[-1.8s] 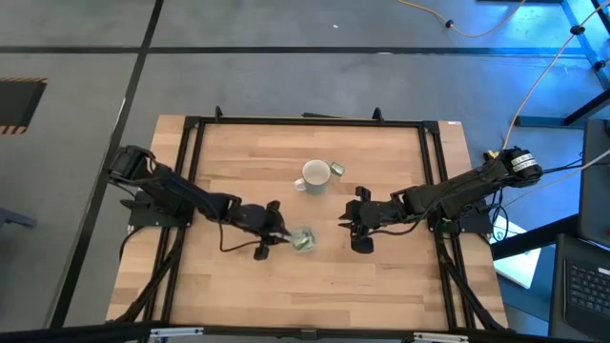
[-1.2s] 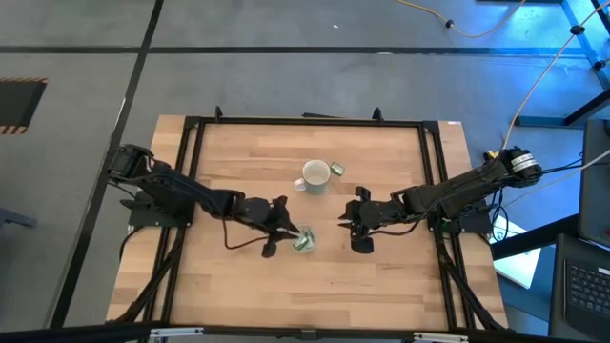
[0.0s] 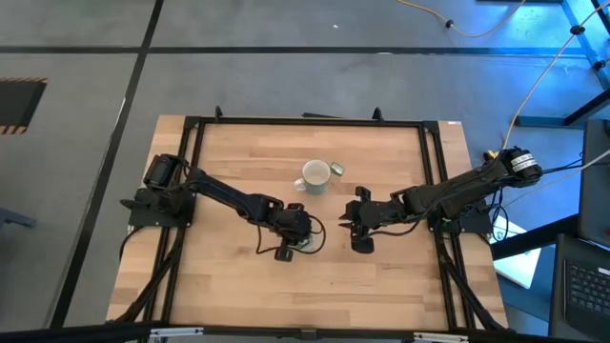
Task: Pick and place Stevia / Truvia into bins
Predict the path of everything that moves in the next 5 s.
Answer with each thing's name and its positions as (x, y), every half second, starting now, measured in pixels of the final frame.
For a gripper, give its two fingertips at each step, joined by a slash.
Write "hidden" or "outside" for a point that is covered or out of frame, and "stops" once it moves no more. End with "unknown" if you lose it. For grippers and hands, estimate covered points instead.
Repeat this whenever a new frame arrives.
green sweetener packet: (336, 169) (336, 169) (336, 169) (336, 169) (336, 169) (336, 169) (336, 169) (336, 169) (339, 172) (331, 218) (302, 238)
robot's left gripper: (303, 240)/(302, 241) (305, 240)/(304, 242) (294, 225)/(293, 228) (276, 213)/(276, 216) stops
robot's right gripper: (340, 226)/(340, 220) (339, 226)/(340, 220) (338, 221)/(339, 215) (338, 186)/(340, 182) (343, 176)/(346, 172) (341, 174)/(343, 169) (339, 171)/(340, 166) (341, 171)/(341, 170) (347, 175)/(348, 175) (333, 216)/(333, 216) (305, 235)/(305, 235)

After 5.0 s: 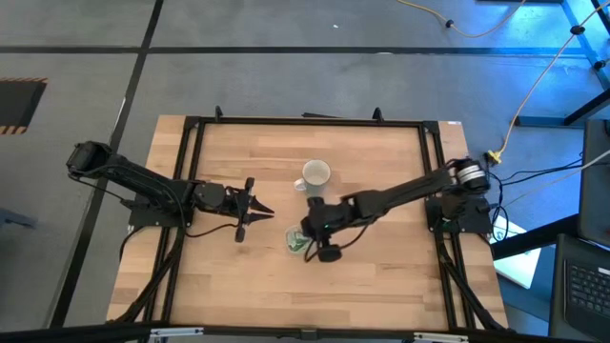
robot's left gripper: (274, 213)/(274, 216) (274, 213)/(274, 216) (275, 207)/(275, 210) (260, 197)/(260, 200) (244, 184)/(244, 187) (238, 177)/(239, 179) (241, 179)/(241, 182) (240, 173)/(240, 175) (239, 171)/(240, 174) (234, 161)/(236, 163) (234, 161)/(236, 163)
robot's right gripper: (305, 235)/(305, 235) (301, 241)/(301, 241) (306, 241)/(305, 235) (335, 228)/(333, 222) (365, 211)/(364, 205) (379, 207)/(379, 202) (385, 205)/(384, 199) (383, 201)/(382, 196) (382, 189)/(383, 184) (390, 169)/(393, 165) (390, 169)/(393, 166)

